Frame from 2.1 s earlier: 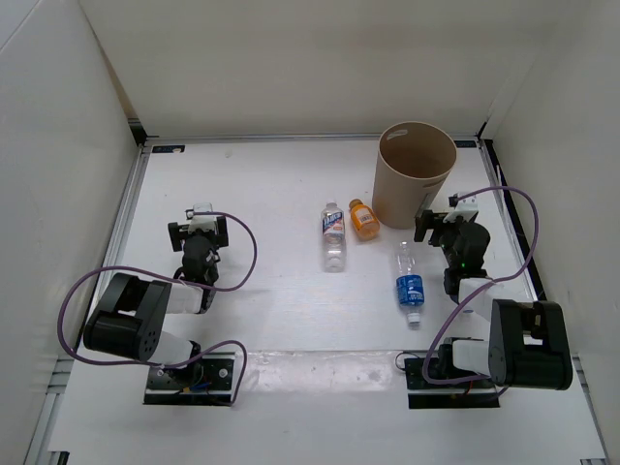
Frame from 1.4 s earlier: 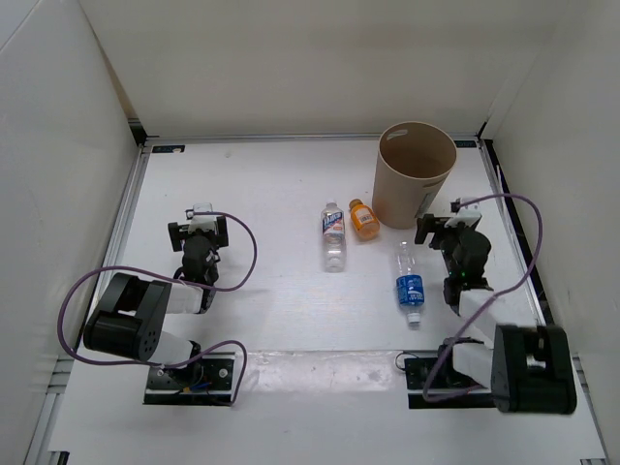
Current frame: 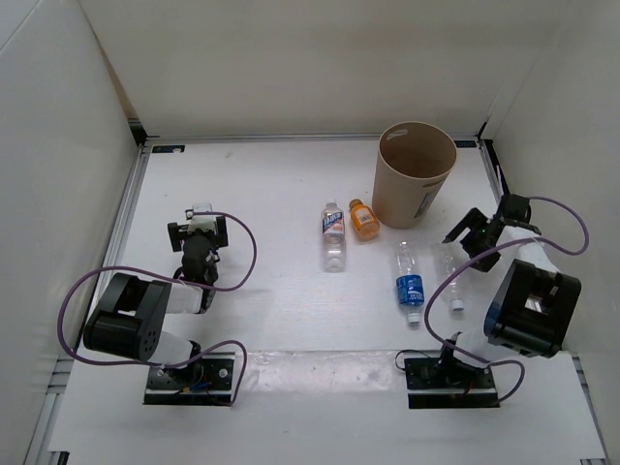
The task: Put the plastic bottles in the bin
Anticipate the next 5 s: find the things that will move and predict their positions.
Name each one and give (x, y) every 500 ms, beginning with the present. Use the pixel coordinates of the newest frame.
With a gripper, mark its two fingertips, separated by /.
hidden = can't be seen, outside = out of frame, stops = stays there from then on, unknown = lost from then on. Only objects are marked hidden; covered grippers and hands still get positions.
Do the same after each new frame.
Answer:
clear unlabelled bottle: (450, 274) (440, 270) (444, 272) (452, 266) (474, 221) (465, 173) (433, 142) (426, 146) (418, 163) (411, 166) (411, 169)
robot's right gripper: (445, 241)/(466, 261) (436, 242)/(461, 257) (439, 250)/(456, 257) (457, 245)/(474, 255) (485, 185)/(505, 197) (476, 121)/(500, 130) (434, 87)/(458, 90) (423, 104)/(446, 106) (412, 122)/(447, 125) (432, 104)/(471, 113) (437, 215)/(469, 229)

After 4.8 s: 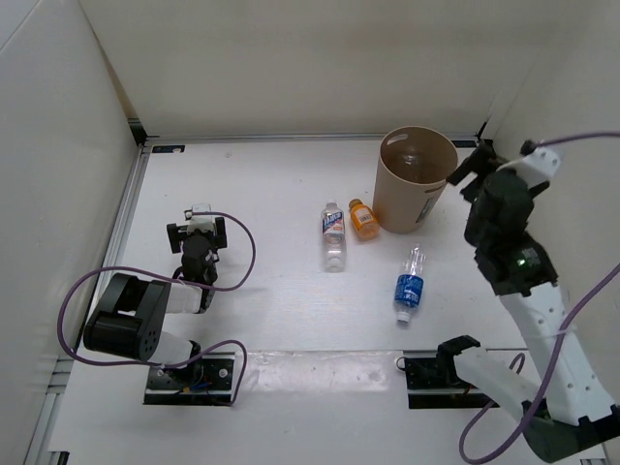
blue-labelled bottle: (410, 283) (410, 283) (410, 283) (405, 284) (400, 280) (396, 277) (399, 281) (401, 288) (418, 271) (433, 179) (465, 181)
robot's right gripper: (466, 160)/(500, 179) (420, 237)/(448, 251) (398, 260)/(426, 273) (392, 266)/(418, 280) (392, 266)/(416, 277) (391, 265)/(409, 271) (394, 269)/(412, 275) (398, 273)/(416, 281) (420, 253)/(438, 262) (460, 171)/(476, 184) (448, 131)/(448, 131)

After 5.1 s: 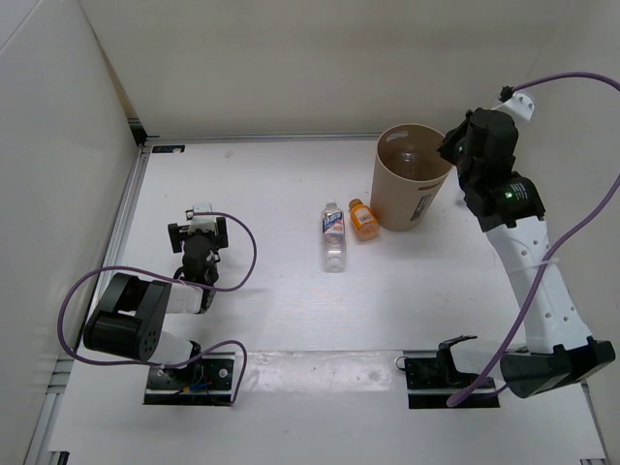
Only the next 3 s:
blue-labelled bottle: (469, 184) (462, 157) (449, 133) stops
robot's right gripper: (450, 132)/(450, 132) (461, 141)/(461, 141) (475, 149)/(478, 152) (480, 155)/(489, 164) (479, 159)/(488, 168) (479, 166)/(488, 176) (469, 164)/(488, 184)

